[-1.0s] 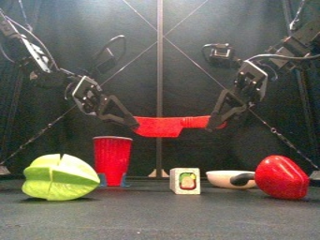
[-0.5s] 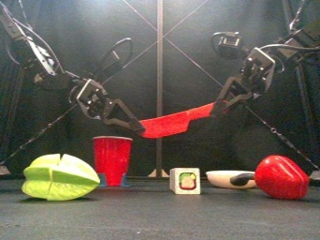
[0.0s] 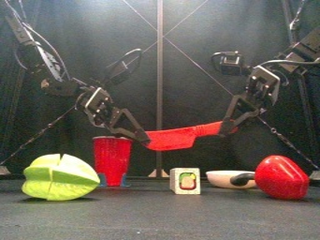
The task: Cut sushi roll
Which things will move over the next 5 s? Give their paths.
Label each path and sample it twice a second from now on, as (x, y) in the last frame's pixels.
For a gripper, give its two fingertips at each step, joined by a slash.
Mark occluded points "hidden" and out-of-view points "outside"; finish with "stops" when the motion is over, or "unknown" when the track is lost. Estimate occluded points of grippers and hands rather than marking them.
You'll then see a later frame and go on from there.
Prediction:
red plastic knife: (187, 136) (194, 149) (194, 148) (195, 146) (197, 151) (199, 155) stops
left gripper: (148, 144)/(150, 141) (152, 152)/(154, 149) (153, 150)/(155, 147) (154, 147)/(157, 144) (156, 154)/(158, 151) (157, 159)/(159, 156) stops
right gripper: (221, 135)/(222, 131) (227, 154)/(229, 150) (229, 154)/(231, 150) (231, 153)/(233, 149) (232, 155)/(233, 151) (234, 158)/(235, 154) (235, 161)/(236, 157) stops

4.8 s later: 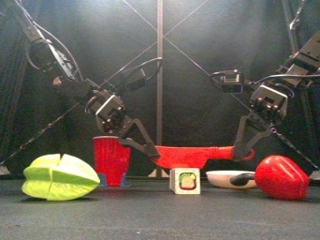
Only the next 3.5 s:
red plastic knife: (199, 156) (200, 157) (201, 165) (200, 170) (197, 174) (196, 175) (194, 174) (193, 172)
left gripper: (157, 159)/(159, 156) (158, 161)/(159, 158) (158, 169)/(160, 166) (157, 176)/(159, 173) (155, 181)/(157, 178) stops
right gripper: (235, 161)/(237, 157) (235, 161)/(237, 157) (237, 169)/(238, 165) (236, 173)/(237, 169) (234, 176)/(235, 172) (232, 177)/(234, 172) (230, 175)/(231, 170) (227, 172)/(229, 168)

